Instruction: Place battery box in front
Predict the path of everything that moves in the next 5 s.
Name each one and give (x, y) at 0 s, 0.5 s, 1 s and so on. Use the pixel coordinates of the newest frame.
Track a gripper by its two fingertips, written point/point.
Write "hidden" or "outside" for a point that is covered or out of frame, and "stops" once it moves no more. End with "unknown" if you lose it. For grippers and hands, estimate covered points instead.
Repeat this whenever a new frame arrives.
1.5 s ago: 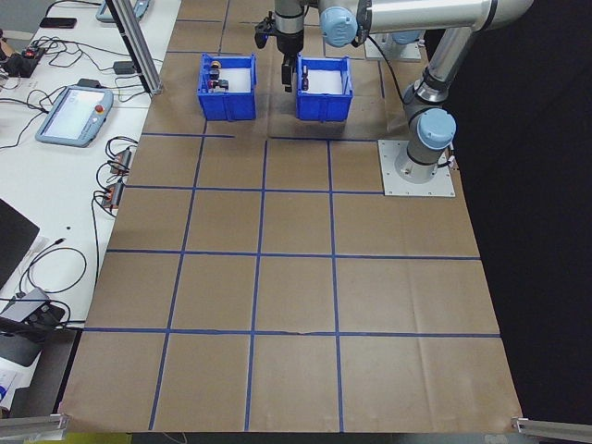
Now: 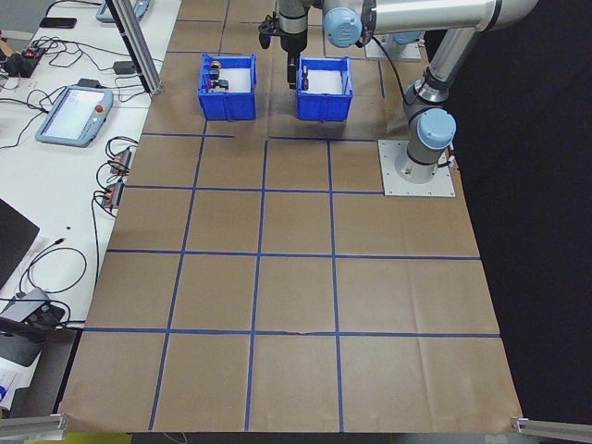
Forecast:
blue bin with battery: (324, 89) (324, 89) (324, 89) (324, 89) (324, 89) (324, 89) (324, 89) (324, 89) (323, 88) (318, 86) (298, 87)
blue bin with push buttons: (228, 87) (228, 87) (228, 87) (228, 87) (228, 87) (228, 87) (228, 87) (228, 87) (228, 88) (222, 75) (220, 51)
left gripper: outside outside outside (251, 10)/(273, 15) (242, 35)/(267, 37) (240, 54)/(264, 55) (241, 69)/(263, 69) (243, 82)/(262, 83) (247, 80)/(256, 80) (244, 65)/(249, 66) outside
right gripper: (292, 89)/(291, 80) (307, 80)/(316, 75) (322, 71)/(341, 71) (335, 65)/(360, 68) (337, 71)/(361, 73) (339, 77)/(360, 78) (339, 82)/(358, 83) (339, 87)/(356, 88) (341, 82)/(349, 83) (338, 78)/(343, 79) (320, 81)/(324, 81)

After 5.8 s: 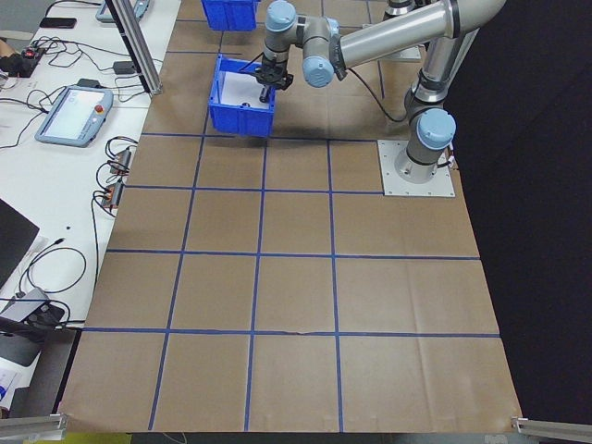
blue bin with battery: (242, 96) (234, 89) (225, 82) stops
blue bin with push buttons: (229, 4) (248, 4) (266, 4) (277, 3) (281, 4) (288, 10) (295, 16) (301, 23) (303, 34) (306, 45) (305, 61)
left gripper: outside outside outside outside outside outside outside (322, 10)/(326, 11) (324, 23)/(329, 24) (326, 35)/(331, 36) (327, 50)/(331, 51)
right gripper: (270, 93)/(274, 91) (258, 85)/(261, 81) (246, 76)/(249, 72) (241, 70)/(243, 66) (242, 69)/(243, 65) (242, 69)/(244, 64) (243, 70)/(245, 64) (245, 68)/(250, 64) (251, 61)/(263, 63) (257, 54)/(277, 63) (285, 59)/(284, 56)

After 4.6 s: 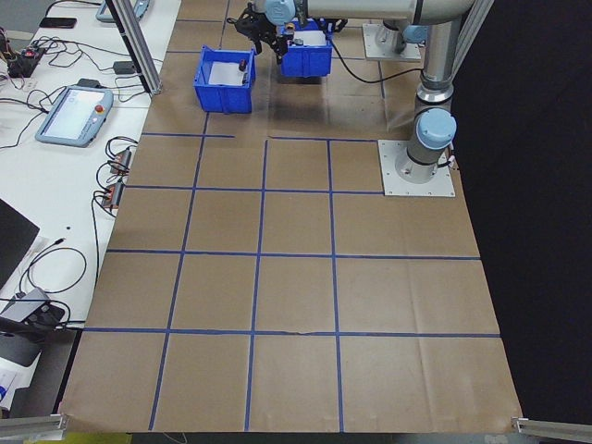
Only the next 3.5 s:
blue bin with push buttons: (306, 47) (305, 64) (307, 73) stops
left gripper: (327, 37)/(331, 38) (327, 53)/(331, 54) (327, 62)/(334, 63) (321, 58)/(333, 59) (311, 42)/(327, 43) outside outside outside
right gripper: (258, 53)/(279, 63) (291, 60)/(285, 55) (292, 63)/(289, 55) (291, 66)/(291, 57) (293, 70)/(293, 60) stops

